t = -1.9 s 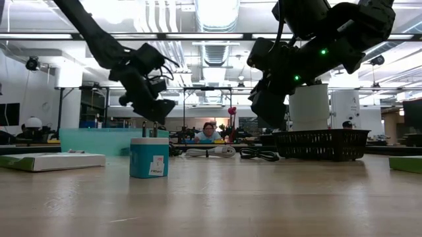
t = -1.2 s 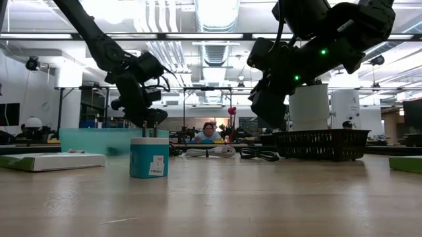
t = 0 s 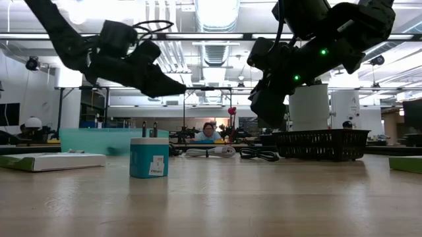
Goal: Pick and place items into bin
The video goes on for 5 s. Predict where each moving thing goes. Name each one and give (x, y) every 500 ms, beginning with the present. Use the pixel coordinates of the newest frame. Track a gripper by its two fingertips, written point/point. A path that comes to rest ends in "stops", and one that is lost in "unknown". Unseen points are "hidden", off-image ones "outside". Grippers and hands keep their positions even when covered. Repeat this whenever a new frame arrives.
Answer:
robot's right gripper: (250, 98)/(252, 95) (250, 98)/(252, 95) (232, 114)/(235, 112) (251, 139)/(258, 135) (257, 150)/(263, 147) (266, 154)/(271, 150) (253, 138)/(254, 136) (262, 143)/(267, 140) (270, 160)/(274, 155) (269, 157)/(274, 152) (271, 157)/(273, 156)

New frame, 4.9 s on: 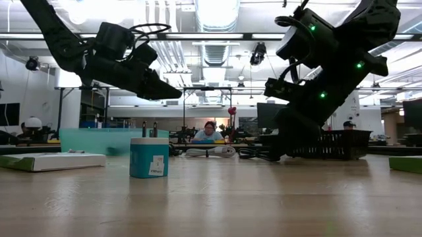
black coiled cable: (258, 155) (249, 155) (243, 138) (240, 124) (238, 110) stops
robot's left gripper: (181, 96)/(181, 95) (181, 96)/(181, 95) (181, 95)/(181, 94) (182, 95)/(181, 94) (182, 100)/(182, 100) (190, 103)/(190, 104) (204, 95)/(201, 94) (219, 103)/(217, 103) (223, 107)/(221, 107) stops
robot's right gripper: (271, 157)/(273, 155) (273, 157)/(273, 157) (261, 139)/(261, 139) (253, 119)/(253, 119) (255, 105)/(255, 105) stops

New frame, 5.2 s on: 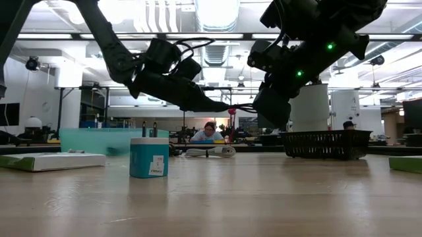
black coiled cable: (237, 107) (237, 106) (236, 105) (227, 107) (214, 111) (200, 114) (180, 110) (168, 110) (153, 111) (145, 111) (146, 111)
robot's left gripper: (222, 110)/(222, 110) (223, 109)/(223, 109) (223, 109)/(223, 109) (219, 113)/(219, 113) (204, 115)/(205, 116) (191, 115)/(191, 116) (169, 112)/(171, 113) (162, 108)/(163, 109) (137, 110)/(138, 111) (132, 117)/(133, 117) (135, 116)/(136, 116)

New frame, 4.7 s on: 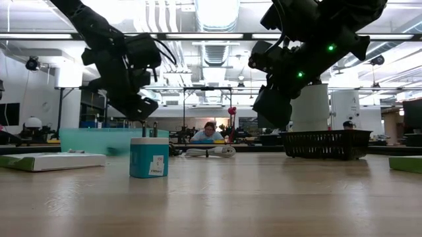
black coiled cable: (145, 111) (146, 112) (141, 121) (133, 135) (124, 150) stops
robot's left gripper: (133, 116)/(134, 117) (134, 116)/(136, 117) (132, 114)/(139, 118) (150, 113)/(157, 117) (182, 112)/(185, 114) (197, 121)/(197, 123) (201, 132)/(201, 133) (199, 146)/(200, 148) (198, 152)/(198, 154) (196, 153)/(196, 155) (198, 150)/(198, 151)

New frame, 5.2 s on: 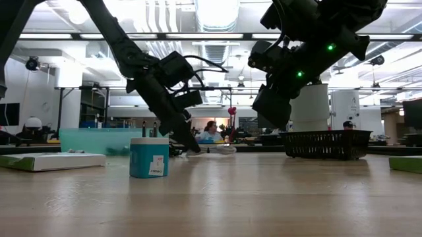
white coiled cable: (211, 150) (217, 136) (222, 121) (228, 107) (232, 100) (233, 99) (234, 99) (234, 99) (234, 99) (235, 101) (235, 103)
robot's left gripper: (198, 150)/(198, 150) (212, 132)/(212, 132) (213, 117)/(213, 117) (214, 113)/(214, 113) (221, 105)/(221, 105) (222, 103)/(222, 103) (223, 103)/(223, 103) (223, 104)/(223, 104) (222, 104)/(222, 104) (220, 109)/(219, 109) (218, 110)/(218, 111)
robot's right gripper: (255, 108)/(257, 104) (259, 112)/(260, 109) (259, 105)/(261, 103) (268, 80)/(269, 79) (253, 86)/(256, 82) (247, 86)/(251, 81) (248, 90)/(252, 85) (250, 91)/(252, 87) (250, 89)/(251, 88) (251, 92)/(251, 92) (252, 94)/(252, 93)

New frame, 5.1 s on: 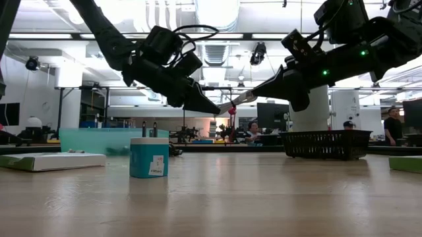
white coiled cable: (235, 103) (234, 102) (232, 102) (230, 101) (229, 101) (226, 106) (212, 113) (201, 111) (182, 104) (164, 97) (152, 93)
robot's left gripper: (218, 110)/(218, 111) (218, 110)/(218, 111) (224, 102)/(223, 103) (223, 106)/(222, 107) (223, 110)/(223, 111) (215, 118)/(215, 118) (200, 121)/(200, 122) (188, 117)/(188, 118) (174, 109)/(175, 110) (152, 103)/(153, 103) (144, 103)/(144, 103)

